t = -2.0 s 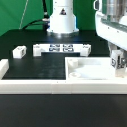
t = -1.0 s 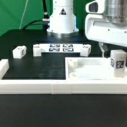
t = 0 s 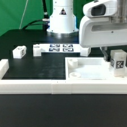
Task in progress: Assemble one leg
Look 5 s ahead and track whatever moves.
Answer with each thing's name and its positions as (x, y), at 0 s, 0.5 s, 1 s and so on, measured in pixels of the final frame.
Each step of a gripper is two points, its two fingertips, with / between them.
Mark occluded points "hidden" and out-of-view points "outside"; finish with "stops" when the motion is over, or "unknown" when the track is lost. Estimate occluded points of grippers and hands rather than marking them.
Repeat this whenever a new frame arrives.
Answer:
robot gripper: (108, 62)/(126, 59) (111, 62)/(126, 60) (109, 60)/(126, 62) (111, 59)/(124, 64) (110, 58)/(125, 65) (108, 58)/(126, 65) (106, 58)/(126, 65) (104, 60)/(126, 61) (107, 62)/(126, 59) (109, 62)/(126, 61) (108, 60)/(124, 63)

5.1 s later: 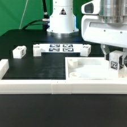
robot gripper: (107, 60)/(124, 64) (110, 59)/(120, 64) (114, 58)/(116, 65) (111, 58)/(119, 64) (106, 59)/(124, 64) (102, 60)/(126, 63) (104, 60)/(126, 63) (106, 61)/(126, 63) (109, 60)/(124, 63) (112, 59)/(123, 64) (117, 58)/(118, 65)

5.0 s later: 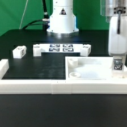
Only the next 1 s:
robot gripper: (117, 58)/(118, 65) (117, 58)/(116, 65) (117, 56)/(116, 67)

